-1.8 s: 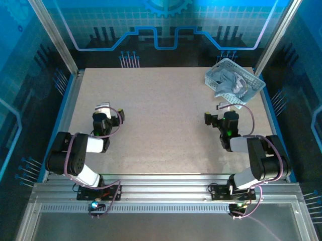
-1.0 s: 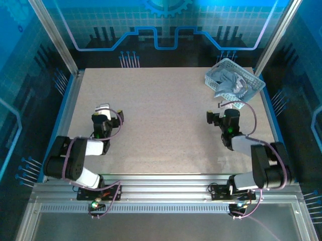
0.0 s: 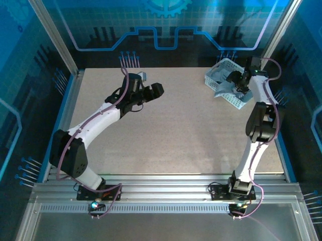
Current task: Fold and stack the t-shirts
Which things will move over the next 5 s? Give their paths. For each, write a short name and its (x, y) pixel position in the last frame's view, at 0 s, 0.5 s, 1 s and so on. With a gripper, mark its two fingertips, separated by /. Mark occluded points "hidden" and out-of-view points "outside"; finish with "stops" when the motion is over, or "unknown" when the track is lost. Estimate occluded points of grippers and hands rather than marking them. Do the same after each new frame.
light blue printed t-shirt: (230, 84) (229, 79) (228, 73) (222, 70) (188, 77) (171, 97) (166, 106) (164, 112) (162, 117) (160, 116) (158, 115)
robot's left gripper: (149, 94)/(161, 89) (151, 96)/(162, 91) (150, 97)/(160, 92) (149, 99)/(159, 94) (142, 104)/(152, 99) (131, 104)/(142, 99) (129, 110)/(139, 105) (132, 117)/(141, 113) (132, 135)/(141, 129) (137, 134)/(140, 132) (135, 122)/(135, 121)
robot's right gripper: (229, 81)/(239, 88) (229, 84)/(233, 87) (232, 71)/(232, 71) (224, 38)/(224, 38) (192, 38)/(193, 38) (166, 69)/(167, 69) (154, 93)/(155, 93) (138, 104)/(147, 103) (183, 118)/(192, 121) (180, 135)/(185, 137) (185, 122)/(185, 122)

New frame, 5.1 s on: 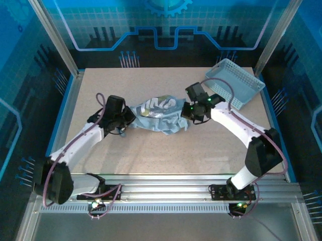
light blue printed t-shirt: (158, 115) (160, 113) (162, 112) (164, 110) (165, 113) (165, 114) (163, 114) stops
robot's left gripper: (133, 118)/(133, 117) (128, 101)/(128, 101) (134, 99)/(134, 99) (142, 98)/(142, 98) (148, 99)/(148, 99) (152, 99)/(152, 99) (149, 106)/(154, 103) (136, 127)/(142, 122) (133, 143)/(141, 135) (141, 124)/(150, 118) (141, 121)/(141, 121)
robot's right gripper: (186, 115)/(186, 115) (196, 99)/(196, 99) (203, 97)/(203, 97) (203, 99)/(204, 99) (204, 100)/(208, 102) (184, 112)/(191, 112) (158, 142)/(167, 138) (163, 137)/(163, 136) (173, 122)/(173, 122) (179, 119)/(180, 119) (184, 115)/(184, 115)

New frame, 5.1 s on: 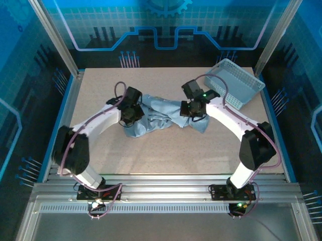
light blue printed t-shirt: (162, 114) (161, 101) (156, 85) (152, 82) (147, 79) (143, 88) (141, 111) (141, 110) (143, 109) (149, 107) (148, 107)
robot's left gripper: (137, 117)/(137, 117) (110, 88)/(110, 88) (93, 60)/(94, 60) (85, 43)/(85, 43) (51, 35)/(51, 35) (94, 19)/(95, 18) (116, 63)/(124, 57) (104, 117)/(108, 112) (106, 121)/(109, 117) (109, 113)/(110, 111) (97, 111)/(102, 106)
robot's right gripper: (186, 113)/(186, 113) (197, 82)/(197, 82) (208, 55)/(209, 55) (209, 39)/(209, 39) (226, 45)/(227, 45) (206, 41)/(206, 42) (192, 70)/(199, 75) (172, 113)/(179, 116) (181, 117)/(186, 119) (201, 109)/(205, 111) (201, 103)/(206, 106)

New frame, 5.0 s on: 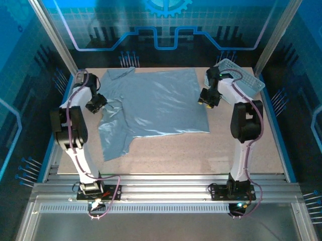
light blue printed t-shirt: (148, 107) (148, 107) (148, 107) (148, 107) (148, 106) (145, 102) (142, 98) (140, 101) (141, 52) (148, 70) (149, 90)
robot's left gripper: (97, 111)/(102, 106) (101, 145)/(107, 138) (103, 164)/(109, 156) (104, 153)/(104, 153) (100, 144)/(100, 144) (95, 109)/(95, 108) (59, 63)/(59, 63) (71, 18)/(71, 18) outside (81, 64)/(81, 64) (118, 144)/(118, 144)
robot's right gripper: (201, 104)/(206, 106) (204, 121)/(212, 126) (205, 128)/(213, 133) (205, 128)/(213, 134) (205, 132)/(209, 135) (204, 98)/(204, 98) (221, 66)/(221, 66) (212, 49)/(212, 49) (214, 21)/(214, 21) (211, 65)/(211, 65) (202, 122)/(202, 122)

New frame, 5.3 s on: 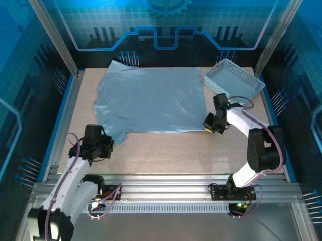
light blue printed t-shirt: (149, 101) (151, 103) (154, 110) (154, 112) (154, 112) (151, 117) (149, 120) stops
robot's left gripper: (113, 144)/(113, 143) (100, 134)/(100, 134) (107, 148)/(107, 148) (111, 141)/(115, 131) (113, 101)/(114, 98) (105, 123)/(105, 122) (101, 98)/(103, 92) (120, 86)/(122, 82) (117, 94)/(119, 90) (110, 85)/(112, 80) (112, 93)/(116, 87)
robot's right gripper: (208, 129)/(208, 129) (216, 125)/(216, 125) (220, 134)/(220, 134) (217, 127)/(224, 130) (195, 110)/(200, 112) (183, 114)/(188, 116) (182, 114)/(188, 116) (176, 104)/(181, 106) (176, 104)/(181, 106) stops

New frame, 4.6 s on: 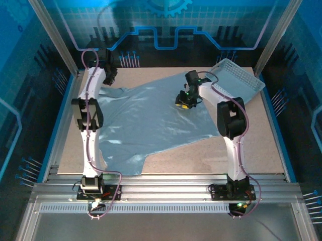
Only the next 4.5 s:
robot's left gripper: (109, 82)/(112, 77) (111, 94)/(115, 88) (110, 98)/(114, 91) (114, 95)/(114, 95) (119, 77)/(119, 76) (111, 90)/(117, 83) (112, 98)/(112, 98) (103, 103)/(105, 100) (117, 87)/(120, 82) (117, 91)/(120, 87)

